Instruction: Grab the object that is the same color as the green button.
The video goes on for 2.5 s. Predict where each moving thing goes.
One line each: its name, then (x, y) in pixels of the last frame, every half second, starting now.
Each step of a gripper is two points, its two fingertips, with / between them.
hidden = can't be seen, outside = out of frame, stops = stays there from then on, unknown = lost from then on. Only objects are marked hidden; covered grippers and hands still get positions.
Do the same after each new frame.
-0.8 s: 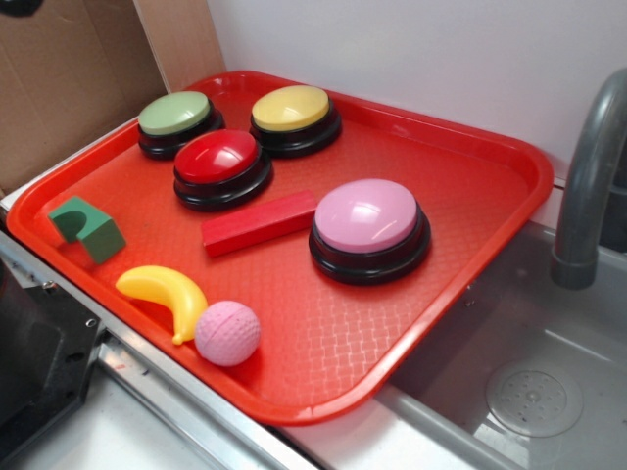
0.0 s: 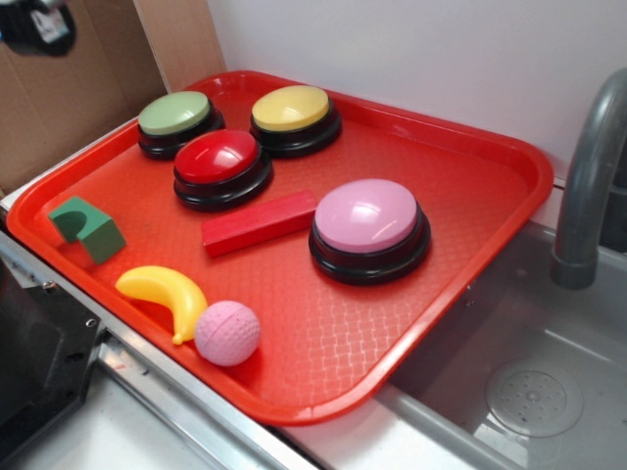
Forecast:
green arch block: (87, 229) (87, 229) (87, 229) (91, 220) (97, 204) (103, 188)
robot's right gripper: outside/(60, 48) (31, 126)/(103, 116) (53, 186)/(128, 171) (73, 230)/(146, 216) (92, 234)/(144, 226) (100, 223)/(133, 220)

